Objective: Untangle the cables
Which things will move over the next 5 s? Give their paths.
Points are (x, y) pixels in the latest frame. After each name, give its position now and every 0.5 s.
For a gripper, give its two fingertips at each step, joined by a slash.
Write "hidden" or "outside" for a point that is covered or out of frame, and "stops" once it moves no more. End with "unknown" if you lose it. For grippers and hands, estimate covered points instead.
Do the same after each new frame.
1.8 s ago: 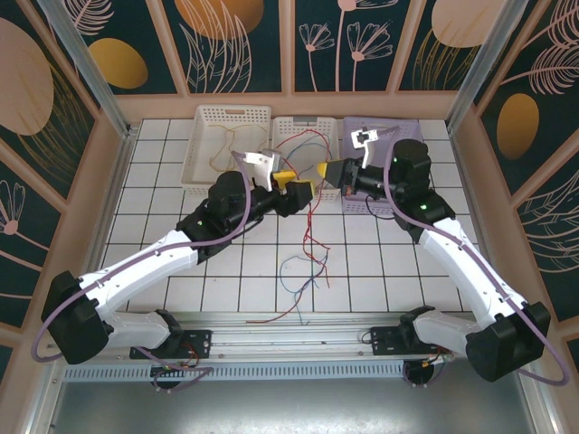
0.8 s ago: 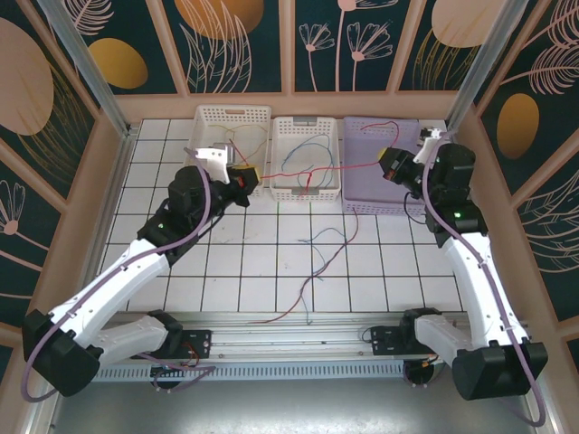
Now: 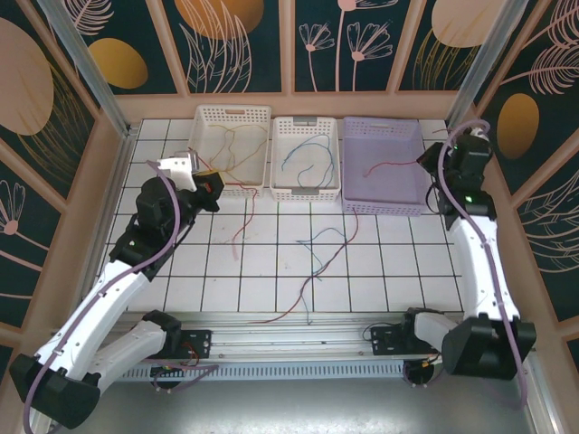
red cable: (233, 194) (246, 176) (258, 172) (299, 160) (346, 143) (380, 141) (381, 168) (386, 180) (398, 184) stops
red cable: (416, 155) (389, 165) (380, 167) stops
robot's left gripper: (218, 172)/(219, 172) (227, 149)/(228, 149) (242, 143)/(242, 143) (278, 133)/(279, 133) (340, 102)/(340, 102) (374, 106)/(375, 106) (375, 142)/(377, 142) (385, 162)/(390, 162) (371, 163)/(387, 166) (328, 152)/(349, 158) (299, 236)/(320, 243)
robot's right gripper: (434, 149)/(434, 149) (408, 152)/(408, 152) (399, 158)/(399, 158) (386, 156)/(396, 162) (404, 136)/(421, 150) (425, 147)/(446, 163) (416, 169)/(437, 182) (411, 177)/(432, 190) (409, 180)/(430, 194) (365, 214)/(388, 225) (352, 225)/(374, 235)

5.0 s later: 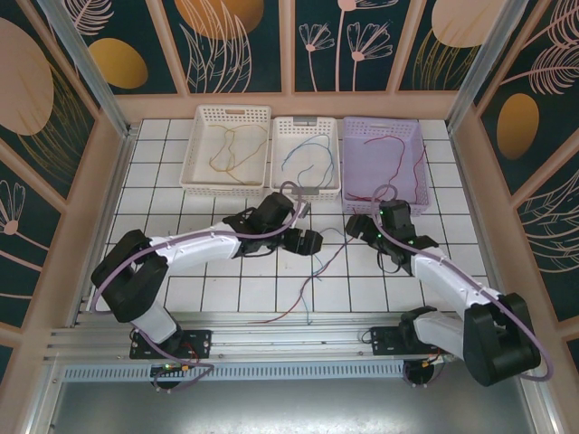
red cable: (313, 276) (313, 276) (313, 276) (311, 274) (311, 271) (326, 237) (340, 232) (354, 222) (367, 209) (382, 193) (400, 183)
blue cable: (318, 261) (318, 261) (317, 261) (314, 256) (309, 241) (317, 181) (305, 139) (304, 116) (309, 107) (308, 110) (309, 134)
robot's left gripper: (299, 236)/(320, 243) (295, 244)/(316, 249) (303, 242)/(308, 244) (307, 231)/(307, 231) (299, 216)/(299, 216) (287, 118)/(288, 118) (275, 50)/(276, 51) (232, 0)/(232, 0) (279, 28)/(280, 28) (287, 42)/(288, 42) (306, 87)/(306, 87)
robot's right gripper: (352, 225)/(374, 235) (350, 228)/(372, 238) (348, 223)/(368, 232) (355, 225)/(362, 228) (357, 225)/(357, 225) (363, 227)/(363, 227) (366, 230)/(366, 230) (370, 230)/(370, 230) (391, 178)/(391, 178) (418, 143)/(418, 143) (434, 133)/(434, 133)

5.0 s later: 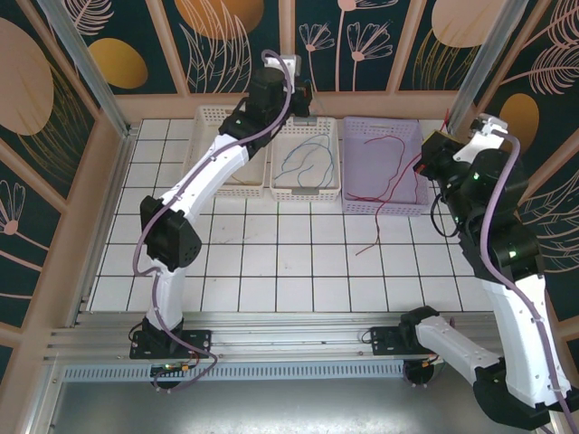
red cable: (400, 183) (407, 165) (422, 163) (422, 156) (411, 143) (400, 131) (393, 144) (383, 160) (373, 173) (367, 170) (365, 168)
blue cable: (309, 134) (311, 154) (310, 156) (296, 162) stops
blue cable: (312, 161) (312, 161) (312, 161) (302, 166) stops
white basket with grey handles: (305, 158) (305, 158) (305, 158) (292, 163) stops
robot's left gripper: (306, 86)/(306, 86) (311, 134)/(312, 134) (305, 153)/(305, 153) (284, 167)/(285, 167) (282, 152)/(298, 146) (276, 129)/(302, 118) (252, 123)/(282, 115) (219, 152)/(251, 144) (206, 171)/(238, 165) (199, 183)/(232, 176) (178, 200)/(213, 192)
robot's right gripper: (434, 133)/(434, 133) (449, 109)/(449, 109) (466, 99)/(466, 99) (461, 95)/(461, 95) (437, 84)/(437, 84) (439, 59)/(439, 59) (434, 71)/(434, 71) (417, 102)/(417, 102) (391, 149)/(391, 149) (383, 156)/(397, 159) (386, 154)/(415, 161)

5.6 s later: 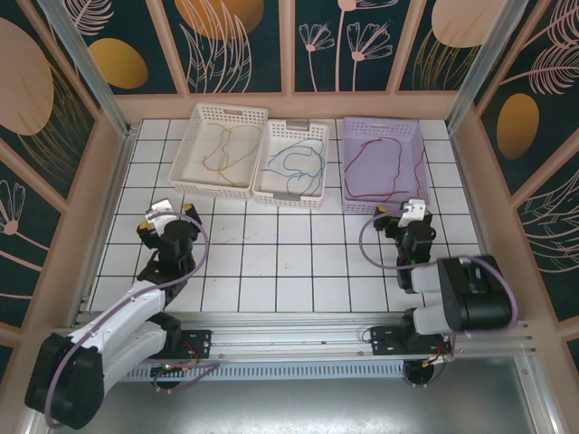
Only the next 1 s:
robot's left gripper: (150, 220)/(183, 207) (140, 213)/(171, 200) (145, 204)/(177, 194)
robot's right gripper: (385, 206)/(416, 209) (392, 197)/(423, 202) (395, 194)/(426, 201)

